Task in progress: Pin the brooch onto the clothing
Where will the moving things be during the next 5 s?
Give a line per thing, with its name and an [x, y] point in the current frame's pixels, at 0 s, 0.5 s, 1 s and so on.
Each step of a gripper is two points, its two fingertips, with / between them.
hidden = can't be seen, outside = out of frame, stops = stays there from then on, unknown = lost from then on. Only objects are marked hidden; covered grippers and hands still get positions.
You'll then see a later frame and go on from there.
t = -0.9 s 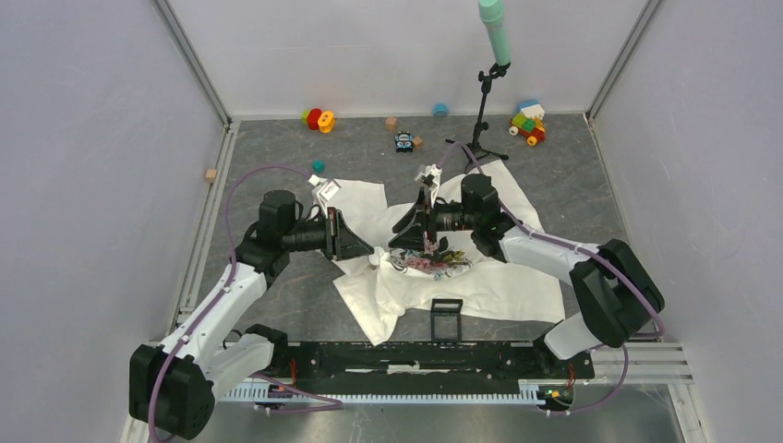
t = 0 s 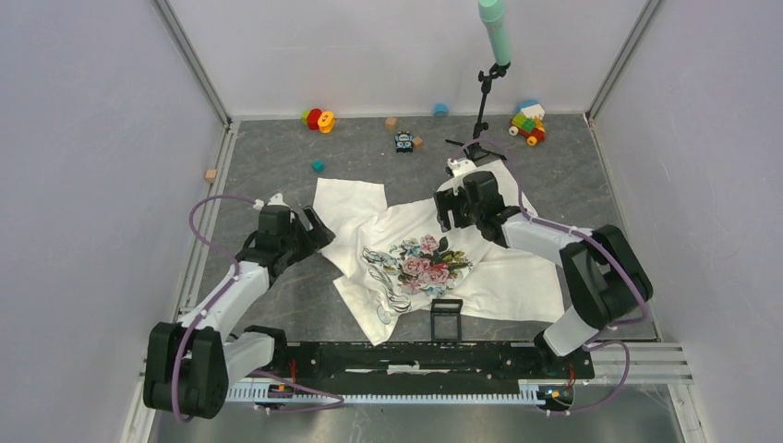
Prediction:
white floral T-shirt: [438, 253] [438, 253] [437, 252] [430, 235] [414, 200] [394, 174] [411, 212] [425, 228] stops
robot's left gripper: [306, 249]/[332, 234] [311, 243]/[330, 231] [317, 240]/[326, 234] [319, 221]/[319, 221] [285, 135]/[285, 135] [222, 122]/[222, 122] [290, 78]/[290, 78] [317, 144]/[346, 141] [294, 158]/[324, 148] [231, 154]/[271, 144] [223, 203]/[262, 191]
robot's right gripper: [440, 217]/[467, 207] [457, 205]/[484, 198] [464, 206]/[477, 203] [477, 200]/[477, 200] [514, 139]/[514, 139] [570, 113]/[570, 113] [542, 109]/[542, 109] [487, 165]/[522, 157] [496, 172]/[533, 165] [537, 163]/[582, 163] [546, 192]/[590, 197]

